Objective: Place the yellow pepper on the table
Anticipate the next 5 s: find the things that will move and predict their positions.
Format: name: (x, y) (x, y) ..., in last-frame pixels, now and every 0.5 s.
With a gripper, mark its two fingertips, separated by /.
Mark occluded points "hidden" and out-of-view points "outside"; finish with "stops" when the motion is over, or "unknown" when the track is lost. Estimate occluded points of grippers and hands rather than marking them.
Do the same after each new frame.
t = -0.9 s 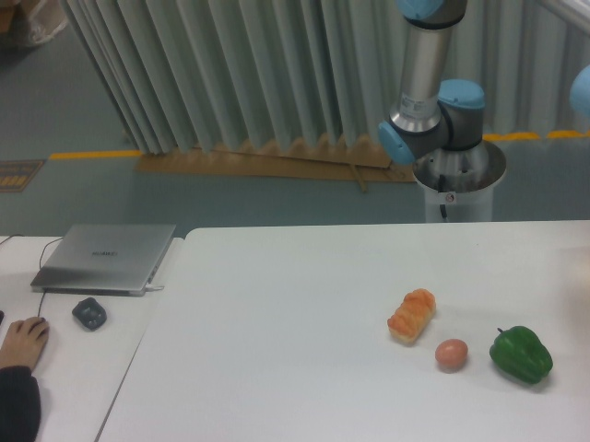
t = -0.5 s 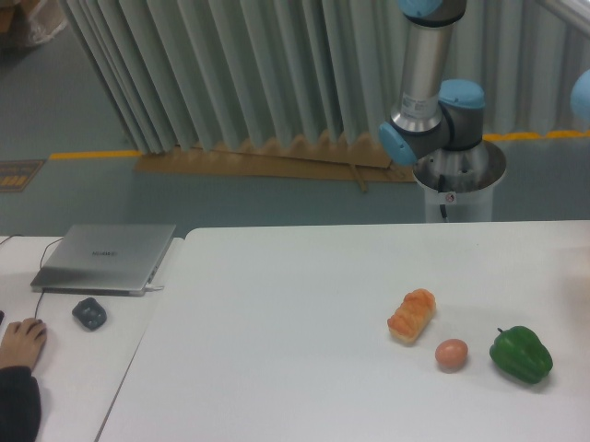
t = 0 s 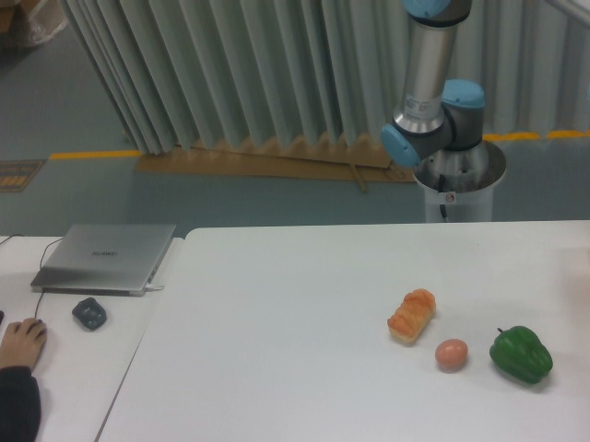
gripper: outside outside outside outside outside outside outside outside outside outside (582, 291)/(565, 276)

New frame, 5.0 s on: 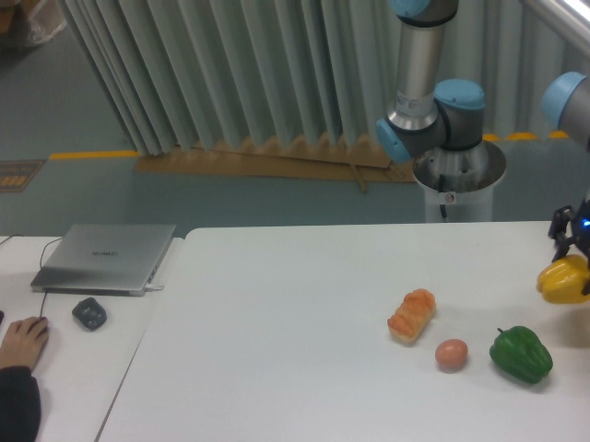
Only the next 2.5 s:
yellow bell pepper: (564, 280) (553, 289) (541, 298) (529, 308) stops
gripper: (582, 291)/(565, 276) (551, 302)/(536, 287) (541, 312)/(525, 297) (546, 318)/(516, 287) (548, 318)/(516, 285) outside/(558, 260)

